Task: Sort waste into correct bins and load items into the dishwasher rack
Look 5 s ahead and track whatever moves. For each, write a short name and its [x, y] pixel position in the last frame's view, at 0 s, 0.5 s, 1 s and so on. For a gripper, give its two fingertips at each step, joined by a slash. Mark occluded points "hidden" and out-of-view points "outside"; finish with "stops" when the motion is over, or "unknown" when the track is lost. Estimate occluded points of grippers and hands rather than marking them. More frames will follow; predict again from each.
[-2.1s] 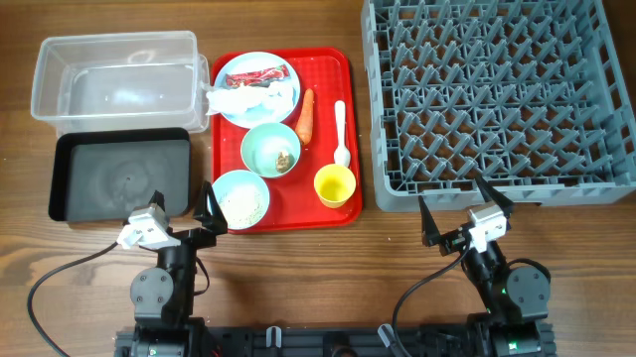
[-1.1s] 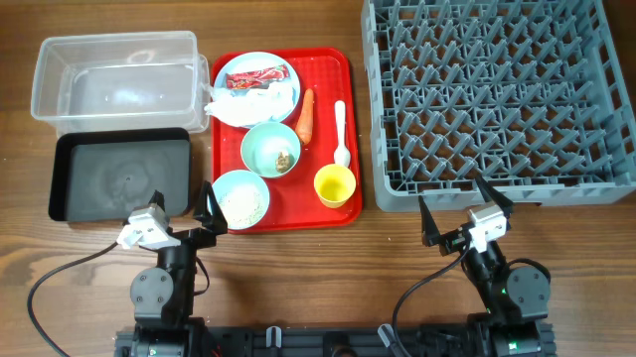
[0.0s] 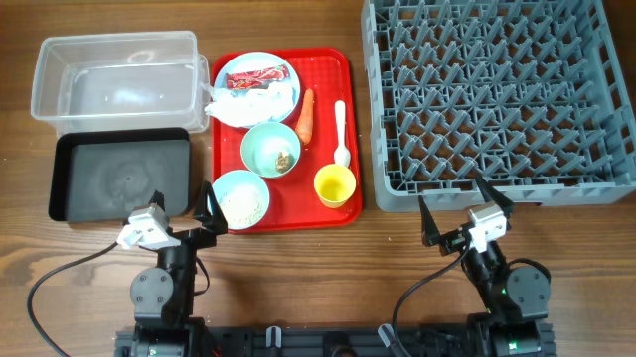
crumpled white napkin: [249, 105] [249, 105] [249, 105] [249, 105] [249, 105] [249, 105] [251, 105] [250, 93] [240, 65] [231, 37] [129, 65]
red wrapper: [256, 76] [256, 76] [256, 76] [256, 76] [256, 76] [256, 76] [256, 76] hidden hidden [211, 12] hidden
robot's left gripper: [160, 193]/[205, 183] [168, 190]/[213, 184] [170, 171]/[218, 170] [155, 143]/[210, 133] [183, 136]/[232, 119] [213, 91]/[264, 74] [243, 108]/[281, 82] [251, 101]/[285, 76] [260, 98]/[261, 98] [226, 36]/[226, 36] [122, 65]/[123, 64]
robot's right gripper: [421, 197]/[474, 176] [423, 194]/[478, 172] [427, 198]/[484, 168] [428, 172]/[485, 130] [399, 112]/[442, 85] [394, 107]/[436, 93] [398, 120]/[440, 110] [405, 127]/[452, 119] stops

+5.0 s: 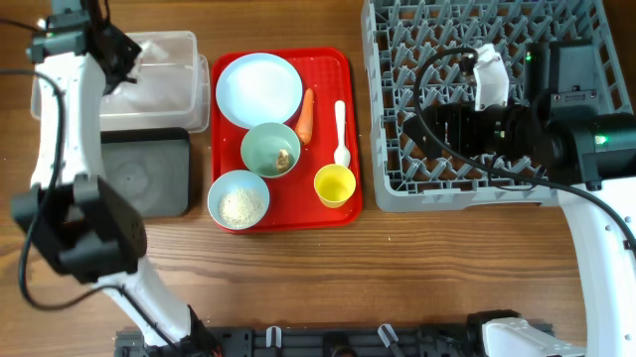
crumpled white napkin: [129, 65] [133, 89] [135, 94] [141, 95] [142, 92] [139, 97] stops
robot's left gripper: [122, 65]/[123, 64] [110, 51]/[115, 47] [109, 68]/[148, 36] [141, 61]/[175, 28] [156, 53]/[195, 38] [139, 53]/[176, 31] [207, 95]/[246, 82] [305, 139]/[323, 140] [295, 144]/[310, 144] [289, 148]/[292, 148] [306, 144]/[306, 144]
robot's right gripper: [406, 127]/[452, 119] [406, 128]/[452, 120] [408, 129]/[455, 121] [409, 135]/[457, 128] stops

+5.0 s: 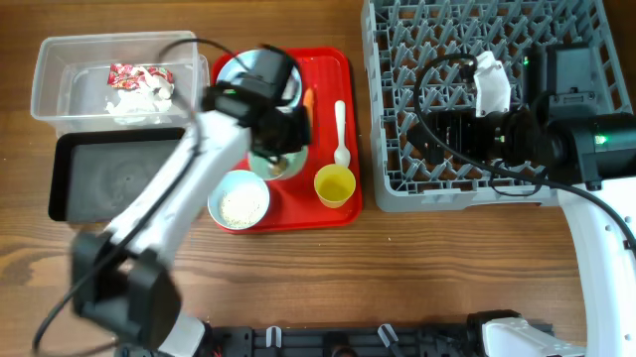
green bowl: [277, 153] [167, 168] [131, 153] [199, 96] [249, 115] [260, 145] [263, 145] stops
brown food scrap: [279, 166] [163, 180] [129, 204] [134, 205] hidden hidden hidden hidden hidden [137, 205] [137, 205]
light blue bowl: [238, 199] [238, 199] [238, 199] [238, 199] [238, 199] [239, 199] [240, 199] [230, 194] [180, 168] [146, 152] [136, 149]
white rice: [240, 207] [240, 207] [240, 207] [240, 207] [240, 207] [241, 207] [242, 207] [232, 202] [180, 178] [145, 167] [137, 174]
robot's left gripper: [306, 144]/[306, 144] [150, 152]/[150, 152] [114, 140]/[114, 140] [172, 91]/[172, 91] [286, 120]/[287, 120] [261, 153]/[300, 152] [263, 189]/[300, 190] [270, 201]/[271, 201] [232, 156]/[232, 156] [163, 134]/[163, 134] [132, 132]/[132, 132]

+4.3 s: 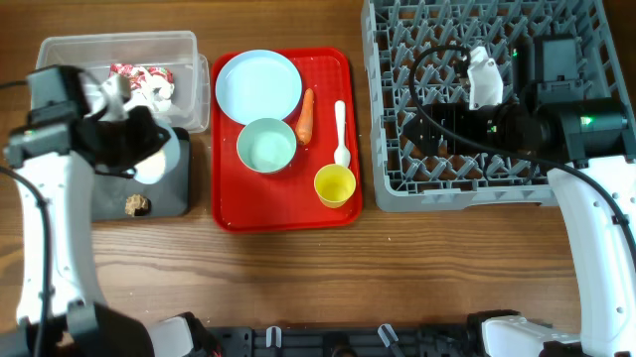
light blue bowl: [150, 153] [140, 150] [130, 148] [119, 146] [174, 146] [238, 164] [264, 199] stops
white rice: [148, 164] [140, 171] [133, 179] [125, 186] stops
yellow cup: [335, 185] [335, 185] [335, 185] [335, 185] [335, 185] [335, 185] [335, 185] [336, 185] [340, 180] [334, 158] [327, 124]
robot's left gripper: [170, 135]/[170, 135] [158, 132]/[158, 132] [125, 134]/[125, 134] [108, 135]/[108, 135] [113, 138]/[113, 138] [265, 172]/[265, 172] [293, 201]/[293, 201] [292, 182]/[316, 182] [312, 177]/[333, 177] [319, 152]/[320, 152] [300, 114]/[300, 114]
robot's right gripper: [406, 131]/[453, 128] [406, 131]/[453, 128] [406, 131]/[453, 128] [406, 131]/[453, 128] [406, 132]/[453, 129] [406, 132]/[453, 129] [410, 133]/[458, 130] [410, 133]/[458, 131] [410, 133]/[458, 130] [407, 126]/[455, 123] [376, 121]/[384, 88]

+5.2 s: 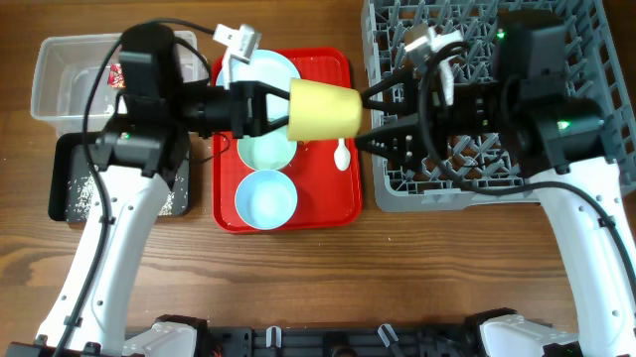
green bowl: [266, 145] [266, 145] [266, 145] [266, 145] [266, 145] [266, 145] [266, 145] [266, 145] [266, 145] [270, 144] [300, 121]
yellow cup: [324, 110] [357, 105] [391, 99] [425, 108] [448, 160] [433, 171] [433, 171] hidden hidden hidden hidden
robot's left gripper: [311, 108]/[311, 108] [339, 116]/[339, 116] [335, 109]/[340, 110] [329, 113]/[334, 112] [312, 122]/[320, 119] [307, 123]/[316, 120] [228, 180]/[239, 176] [194, 167]/[212, 158] [200, 161]/[216, 153] stops
robot's right gripper: [357, 141]/[358, 101] [341, 134]/[341, 105] [350, 122]/[354, 100] [424, 105]/[453, 110] [438, 153]/[471, 161] [428, 108]/[477, 119] [336, 145]/[376, 142] [296, 160]/[328, 159] [296, 127]/[326, 132] [293, 147]/[307, 150] [308, 139]/[308, 139]

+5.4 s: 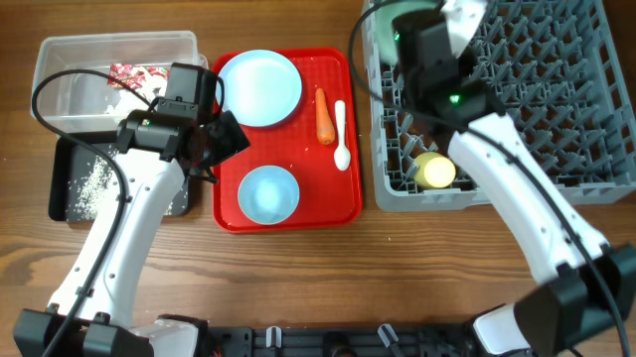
green bowl: [405, 32] hidden hidden [465, 8] [443, 10] [421, 27] [416, 31] stops
light blue bowl: [268, 194] [268, 194] [268, 194] [268, 194] [268, 194] [268, 194] [268, 194] [268, 194] [290, 156] [353, 108] [432, 72]
robot's right gripper: [452, 33]/[452, 33] outside [449, 6]/[450, 6] [480, 10]/[480, 10] [461, 15]/[463, 15] [388, 22]/[431, 22] [330, 85]/[378, 72] [285, 188]/[310, 189] [300, 193]/[301, 193] [534, 16]/[534, 17] [468, 50]/[468, 50]

